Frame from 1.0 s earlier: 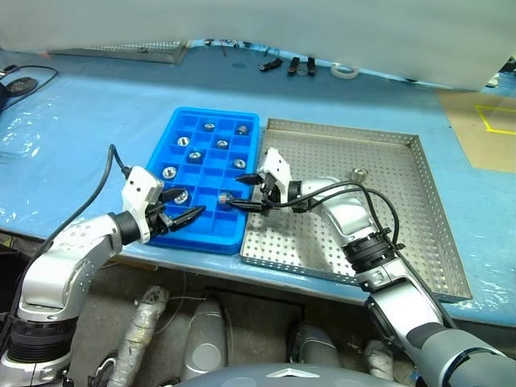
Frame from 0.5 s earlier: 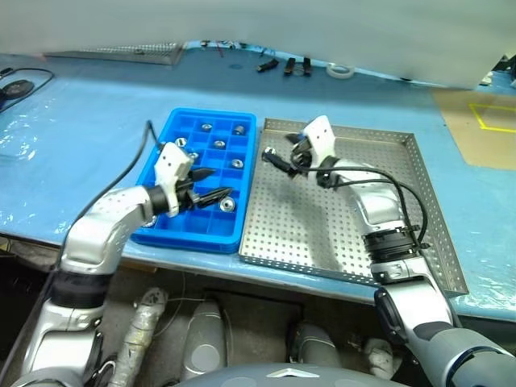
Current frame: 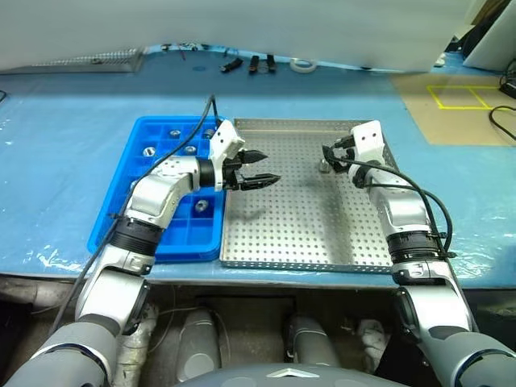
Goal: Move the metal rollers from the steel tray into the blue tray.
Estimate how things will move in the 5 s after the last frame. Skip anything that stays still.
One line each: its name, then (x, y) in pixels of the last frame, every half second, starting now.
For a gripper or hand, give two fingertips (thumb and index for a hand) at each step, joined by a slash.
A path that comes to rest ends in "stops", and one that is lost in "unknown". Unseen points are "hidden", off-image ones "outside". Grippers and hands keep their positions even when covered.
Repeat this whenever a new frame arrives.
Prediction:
metal roller: (202, 206) (202, 205) (201, 204) (210, 203) (228, 199) (234, 198) (224, 198) (210, 199) (210, 199) hidden hidden
metal roller: (325, 166) hidden (311, 163) (278, 158) (233, 165) (218, 171) (218, 179) hidden hidden hidden hidden
metal roller: (242, 156) hidden (239, 155) (251, 155) (272, 154) (280, 154) hidden (266, 162) (302, 189) stops
left gripper: (268, 156)/(281, 177) (265, 161)/(278, 183) (251, 167)/(264, 188) (215, 177)/(231, 196) (177, 185)/(199, 202) (171, 182)/(193, 198) (199, 169)/(218, 187) (224, 163)/(239, 182) (223, 164)/(238, 184) (236, 170)/(251, 189) (235, 171)/(249, 189)
right gripper: (333, 144)/(322, 146) (318, 158)/(309, 162) (312, 158)/(303, 160) (274, 154)/(264, 160) (227, 162)/(218, 173) (221, 150)/(209, 166) (251, 128)/(236, 143) (275, 121)/(261, 123) (278, 118)/(261, 119) (302, 164)/(277, 177) (300, 184)/(286, 189)
human hand: outside (495, 186)/(491, 177) outside outside outside outside (394, 197)/(387, 184) (303, 164)/(295, 147) (405, 186)/(401, 176) outside outside

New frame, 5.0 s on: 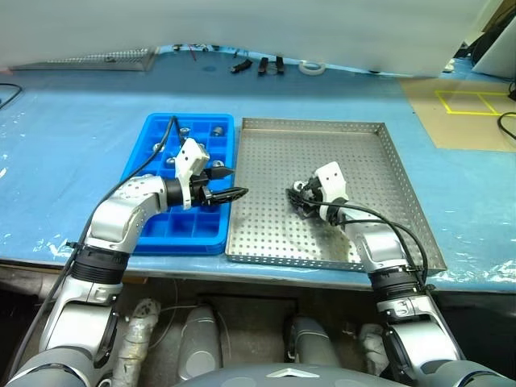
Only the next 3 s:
metal roller: hidden hidden hidden hidden hidden (232, 194) (210, 200)
metal roller: (300, 188) (293, 175) (255, 177) (217, 203) (220, 213) (212, 215) (188, 224)
left gripper: (235, 171)/(249, 189) (227, 174)/(240, 194) (199, 188)/(215, 208) (167, 208)/(188, 228) (172, 202)/(193, 221) (214, 173)/(231, 193) (249, 168)/(261, 188)
right gripper: (300, 184)/(286, 189) (296, 170)/(279, 177) (257, 169)/(241, 185) (217, 193)/(206, 215) (215, 185)/(209, 217) (268, 145)/(251, 173) (347, 161)/(317, 175)

